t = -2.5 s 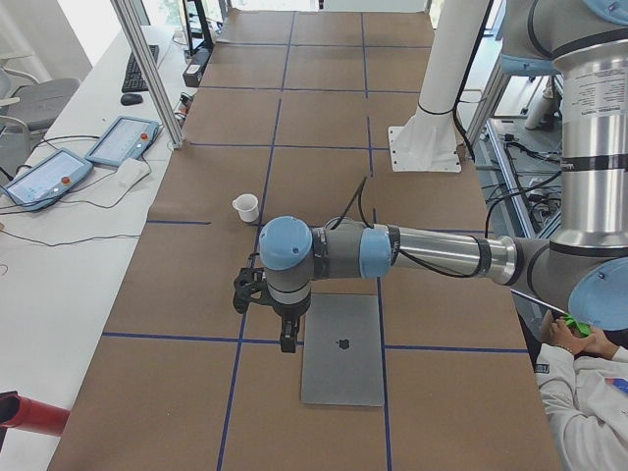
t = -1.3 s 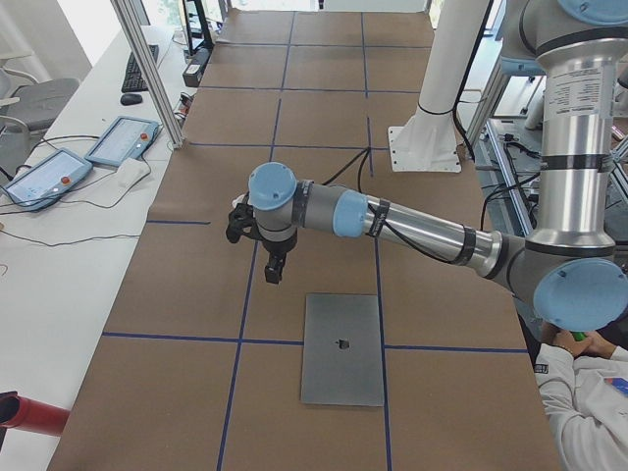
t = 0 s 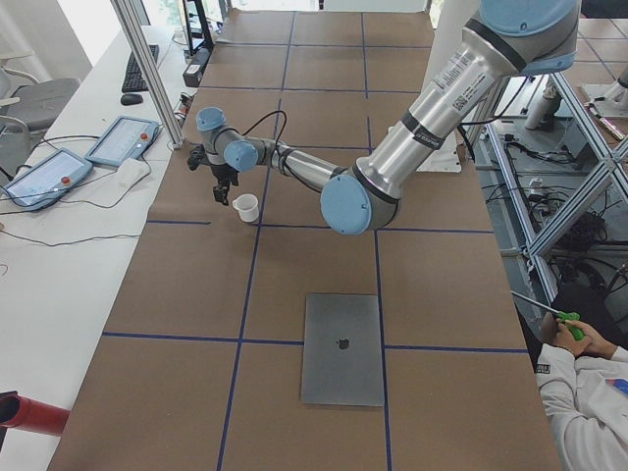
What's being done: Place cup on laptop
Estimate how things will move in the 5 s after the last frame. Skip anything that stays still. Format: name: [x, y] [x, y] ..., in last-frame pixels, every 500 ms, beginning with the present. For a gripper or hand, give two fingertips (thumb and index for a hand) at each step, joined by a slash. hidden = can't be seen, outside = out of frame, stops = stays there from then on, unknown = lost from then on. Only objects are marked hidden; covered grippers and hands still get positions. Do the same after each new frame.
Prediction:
white cup with handle: [246, 207] [246, 207] [252, 213] [259, 220] [282, 248] [321, 302] [330, 327] [335, 337] [338, 336] stops
robot gripper: [226, 205]/[219, 201] [227, 210]/[221, 206] [234, 215]/[227, 212] [241, 221]/[235, 217] [262, 249]/[259, 245] [298, 305]/[300, 301] [306, 333]/[309, 329] [312, 345]/[314, 340] [314, 345]/[317, 339] [317, 345]/[319, 339] [307, 345]/[309, 337]
human hand on the left: [566, 325]/[558, 322] [566, 325]/[558, 323] [573, 327]/[559, 322] [580, 328]/[559, 321] [584, 331]/[559, 323] [579, 333]/[557, 326] [574, 326]/[551, 320] [573, 324]/[549, 317] [575, 326]/[551, 317] [578, 328]/[553, 318] [579, 329]/[554, 318]
human hand on the right: [579, 339]/[566, 322] [579, 339]/[565, 322] [579, 337]/[568, 319] [579, 335]/[571, 317] [580, 335]/[577, 320] [583, 339]/[586, 329] outside outside outside outside outside

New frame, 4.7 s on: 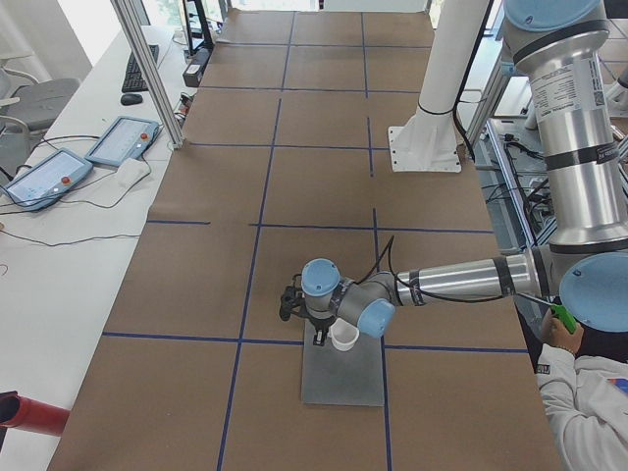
robot gripper: [318, 345]/[321, 339] [296, 345]/[299, 336] [273, 345]/[276, 334] [269, 347]/[272, 335] [282, 353]/[285, 341] [296, 360]/[298, 347] [304, 363]/[306, 350] stops
human hand on the left: [579, 329]/[553, 318] [580, 330]/[554, 319] [581, 331]/[554, 319] [581, 331]/[554, 320] [580, 329]/[554, 319] [580, 328]/[554, 318] [581, 329]/[555, 319] [585, 334]/[557, 320] [586, 336]/[559, 321] stops

